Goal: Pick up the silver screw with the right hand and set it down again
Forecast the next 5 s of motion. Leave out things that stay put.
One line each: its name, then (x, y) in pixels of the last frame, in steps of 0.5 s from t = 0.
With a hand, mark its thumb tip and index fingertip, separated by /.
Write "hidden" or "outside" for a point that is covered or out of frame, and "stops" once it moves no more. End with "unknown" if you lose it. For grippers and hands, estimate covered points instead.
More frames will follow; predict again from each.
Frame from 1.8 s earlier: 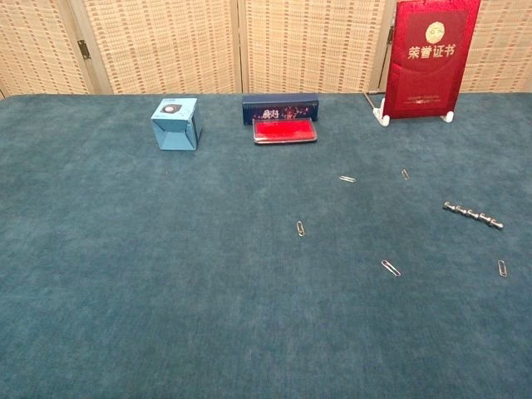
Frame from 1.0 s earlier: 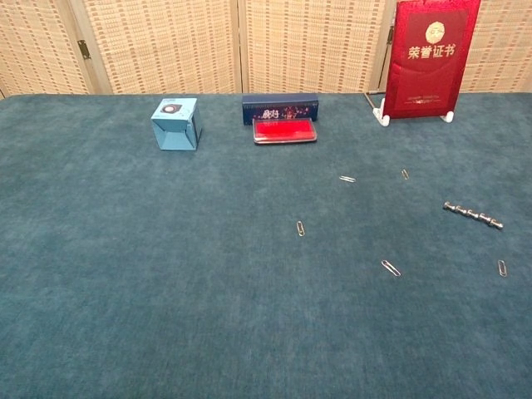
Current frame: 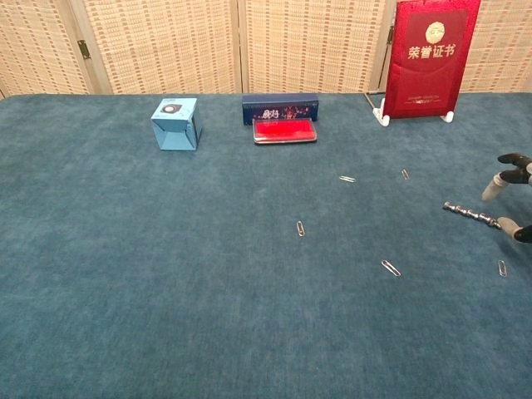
silver beaded metal rod (screw): (473, 215) (473, 215) (473, 215) (473, 215) (473, 215) (473, 214) (474, 215) (480, 218) (485, 208) (494, 185) (471, 159)
right robot hand: (500, 219)/(485, 198) (494, 222)/(482, 202) (497, 221)/(483, 192) (483, 229)/(467, 194) (493, 228)/(478, 204) (487, 224)/(476, 206) (485, 222)/(476, 212) (490, 222)/(482, 215) (494, 211)/(486, 205) (501, 185)/(493, 179) (477, 156)/(470, 151)

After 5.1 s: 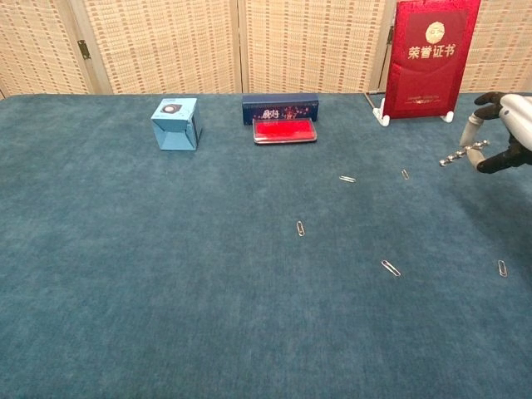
silver beaded metal rod (screw): (465, 154) (433, 155) (420, 158) (404, 148) (360, 159) (355, 164) (373, 132) hidden hidden hidden hidden
small silver paper clip: (405, 175) (405, 175) (401, 172) (384, 161) (344, 172) (338, 177) (356, 147) hidden hidden hidden hidden
small silver paper clip: (347, 179) (347, 179) (347, 179) (347, 179) (347, 179) (347, 180) (365, 152) hidden hidden hidden hidden
right robot hand: (471, 150)/(464, 145) (438, 152)/(433, 148) (426, 154)/(420, 150) (408, 145)/(402, 141) (365, 155)/(360, 151) (358, 160)/(354, 158) (379, 131)/(373, 126) outside outside outside outside

